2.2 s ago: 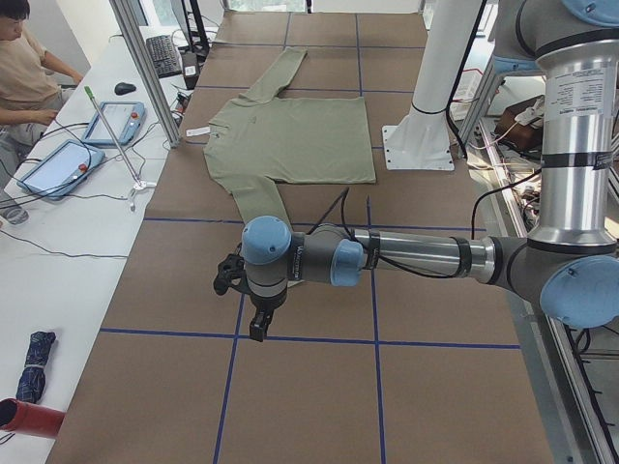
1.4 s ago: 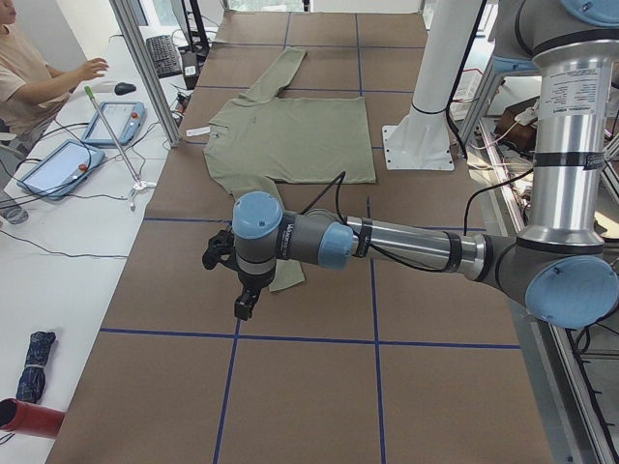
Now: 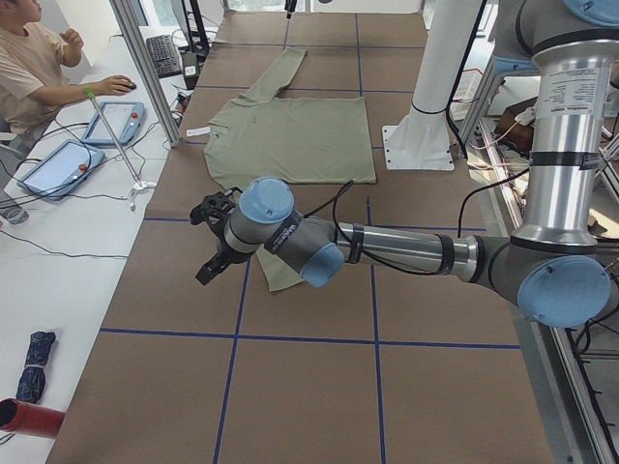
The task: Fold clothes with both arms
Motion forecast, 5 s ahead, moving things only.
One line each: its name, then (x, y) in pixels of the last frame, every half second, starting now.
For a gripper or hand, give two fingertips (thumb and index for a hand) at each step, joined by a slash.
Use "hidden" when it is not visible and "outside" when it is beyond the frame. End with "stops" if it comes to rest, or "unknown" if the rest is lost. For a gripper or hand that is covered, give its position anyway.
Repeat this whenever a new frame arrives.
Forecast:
hand on the right: (66, 37)/(62, 33) (54, 26)/(47, 21) (50, 27)/(43, 22) (63, 53)/(63, 49) (77, 78)/(83, 77) (79, 83)/(86, 82) stops
robot's right gripper: (288, 25)/(286, 17) (288, 42)/(287, 34) (292, 47)/(291, 40) (289, 50)/(289, 44) (289, 51)/(288, 46) stops

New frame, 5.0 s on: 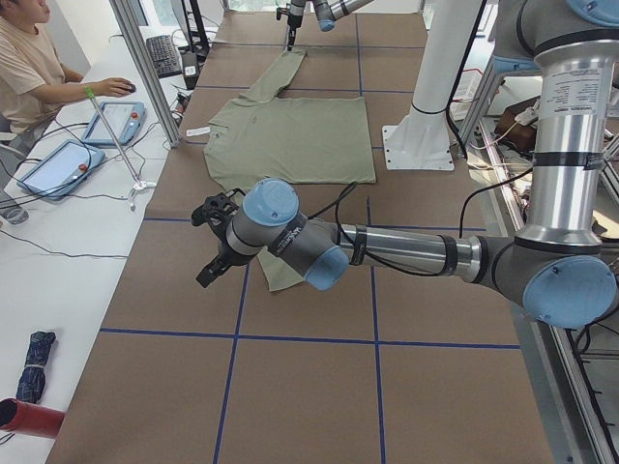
hand on the left: (126, 91)/(135, 88) (125, 91)/(135, 87) (125, 90)/(135, 87) (125, 90)/(134, 86) (125, 90)/(135, 86) (126, 91)/(135, 87) (118, 82)/(126, 76) (92, 61)/(95, 55) (63, 45)/(60, 40) (58, 75)/(58, 73) (53, 105)/(56, 107)
robot's right gripper: (290, 53)/(290, 49) (290, 52)/(290, 51) (290, 52)/(290, 49) (290, 52)/(290, 48) (289, 52)/(290, 48) (288, 52)/(288, 48) (287, 51)/(287, 50) (285, 50)/(285, 49) (279, 42)/(279, 42) (273, 34)/(273, 34) (261, 64)/(261, 64)

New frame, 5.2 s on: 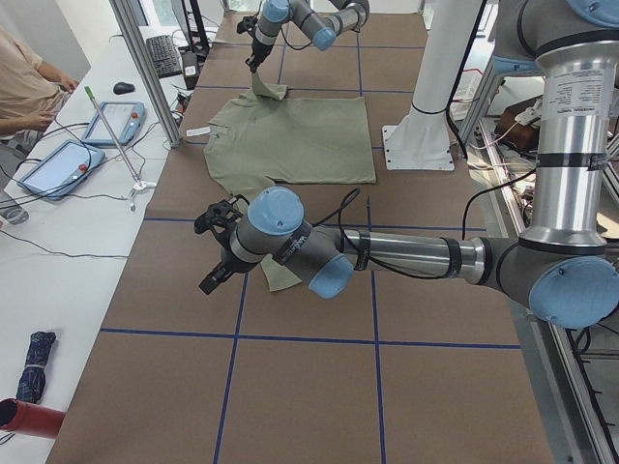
reacher stick with green handle: (117, 145) (117, 145) (117, 145) (117, 145) (117, 145) (117, 145) (117, 145) (117, 145) (112, 144) (101, 143) (90, 142)
hand on the left: (51, 114)/(55, 117) (51, 120)/(54, 123) (49, 126)/(52, 127) (44, 122)/(47, 124) (33, 94)/(31, 97) (21, 66)/(15, 70) (17, 47)/(8, 51) (52, 80)/(53, 83) (69, 96)/(75, 99) (67, 94)/(72, 97) (64, 91)/(70, 96)
hand on the right: (72, 88)/(78, 86) (81, 79)/(88, 74) (87, 74)/(94, 67) (81, 73)/(88, 66) (57, 64)/(58, 58) (32, 56)/(28, 51) (17, 52)/(10, 48) (58, 73)/(60, 73) (77, 85)/(84, 86) (72, 86)/(79, 87) (67, 86)/(74, 88)
robot's left gripper: (208, 287)/(236, 263) (209, 290)/(236, 266) (210, 294)/(237, 270) (209, 294)/(236, 269) (207, 292)/(234, 267) (208, 271)/(233, 246) (236, 258)/(256, 237) (277, 273)/(296, 255) (293, 286)/(312, 271) (294, 285)/(310, 273) (295, 284)/(307, 274)
robot's right gripper: (254, 72)/(254, 72) (242, 104)/(242, 104) (249, 130)/(249, 129) (250, 136)/(250, 136) (244, 139)/(251, 131) (231, 124)/(241, 110) (230, 86)/(235, 74) (251, 49)/(252, 38) (261, 42)/(260, 32) stops

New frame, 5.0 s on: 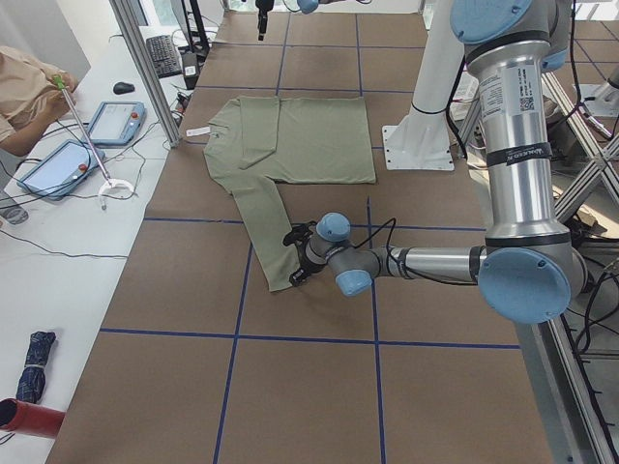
olive green long-sleeved shirt: (283, 154) (283, 153) (283, 151) (283, 149) (284, 146) (287, 144) stops
reacher stick with green handle: (90, 142) (93, 139) (95, 137) (97, 135) (96, 134) (94, 132) stops
robot's left gripper: (295, 284)/(307, 275) (300, 277)/(301, 276) (279, 249)/(280, 249) (236, 189)/(237, 189) (232, 126)/(232, 126) (249, 98)/(249, 98) (270, 92)/(271, 92) (279, 95)/(287, 86) (283, 100)/(295, 87) (305, 131)/(314, 112) (348, 161)/(350, 140)
robot's right gripper: (261, 42)/(261, 32) (261, 42)/(261, 32) (263, 42)/(262, 32) (265, 42)/(265, 32) (266, 42)/(266, 31) (265, 40)/(266, 30) (266, 39)/(266, 29) (265, 39)/(266, 29) (270, 45)/(270, 35) (304, 65)/(306, 58) (339, 80)/(342, 74)

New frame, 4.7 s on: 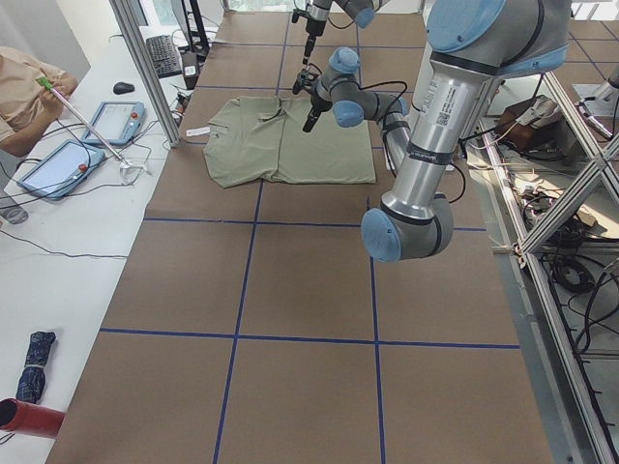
robot's left gripper: (324, 143)/(330, 122) (367, 172)/(366, 155) (379, 181)/(377, 167) (378, 181)/(377, 171) (376, 182)/(375, 172) (375, 182)/(374, 173) (375, 182)/(374, 171) (374, 184)/(373, 174) (373, 181)/(373, 174) (370, 177)/(370, 176) (363, 169)/(363, 168)
robot's right gripper: (323, 75)/(326, 69) (344, 81)/(348, 76) (345, 82)/(349, 76) (345, 82)/(348, 76) (345, 82)/(348, 76) (345, 82)/(348, 76) (344, 82)/(348, 76) (344, 82)/(348, 76) (344, 82)/(348, 77) (344, 83)/(348, 77) (346, 90)/(353, 84)

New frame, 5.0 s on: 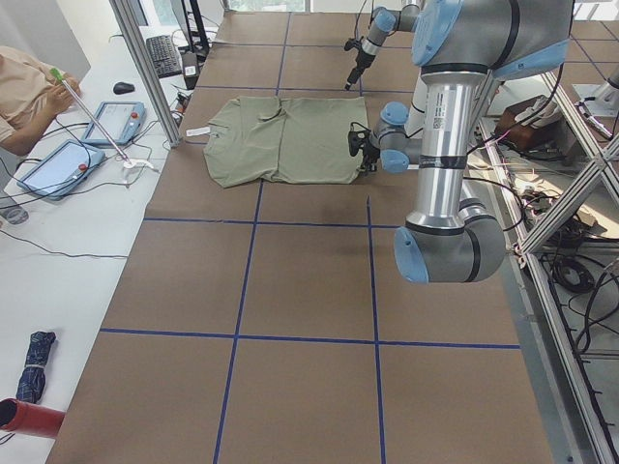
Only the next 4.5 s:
olive green long-sleeved shirt: (287, 140) (287, 140) (287, 140) (287, 140) (287, 139) (295, 132) (294, 131) (282, 137) (276, 139) (273, 139)
reacher stick with green handle: (98, 126) (97, 126) (97, 127) (96, 127) (93, 112) (93, 95) (90, 81) (82, 72) (74, 75) (66, 82)
robot's left gripper: (362, 168)/(362, 168) (361, 164)/(361, 164) (360, 164)/(360, 164) (360, 164)/(360, 164) (361, 163)/(361, 163) (377, 134)/(377, 134) (368, 116)/(368, 116) (297, 134)/(297, 134) (256, 140)/(256, 140) (237, 157)/(237, 157)
robot's right gripper: (346, 90)/(353, 84) (352, 102)/(357, 97) (355, 103)/(359, 98) (356, 104)/(359, 100) (359, 100)/(360, 99) (369, 72)/(369, 72) (359, 61)/(359, 60) (311, 71)/(311, 70) (275, 69)/(275, 68) (253, 85)/(254, 84)

